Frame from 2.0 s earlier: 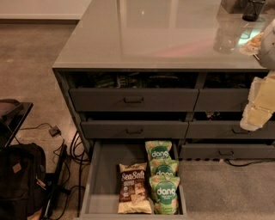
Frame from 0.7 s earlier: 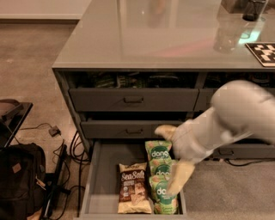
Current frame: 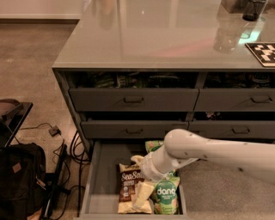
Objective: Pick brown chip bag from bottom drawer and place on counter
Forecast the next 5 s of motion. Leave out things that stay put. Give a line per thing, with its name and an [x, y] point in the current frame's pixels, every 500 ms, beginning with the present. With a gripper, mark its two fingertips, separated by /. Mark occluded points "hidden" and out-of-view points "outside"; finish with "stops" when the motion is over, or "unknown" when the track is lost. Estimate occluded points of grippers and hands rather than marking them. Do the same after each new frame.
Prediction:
robot gripper: [131, 159]/[135, 208] [127, 163]/[124, 203] [126, 166]/[122, 202] [127, 167]/[122, 202] [128, 166]/[124, 202] [131, 167]/[129, 202] [135, 168]/[133, 203] [135, 168]/[132, 200] [133, 166]/[131, 197] [133, 168]/[132, 200] [134, 170]/[133, 202]

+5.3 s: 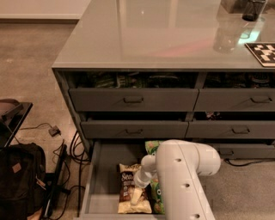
brown chip bag: [134, 189] [134, 189] [134, 190] [133, 191] [133, 191] [133, 192] [131, 192] [129, 189] [140, 176] [156, 159] [163, 146]
robot gripper: [135, 171]/[133, 204] [134, 175]/[132, 198] [133, 180]/[131, 194] [132, 183]/[131, 192] [131, 183]/[130, 191] [131, 184]/[130, 190] [129, 183]/[128, 188] [127, 181]/[127, 186] [139, 167]/[139, 173] [156, 148]/[155, 155] [163, 135]/[162, 142]

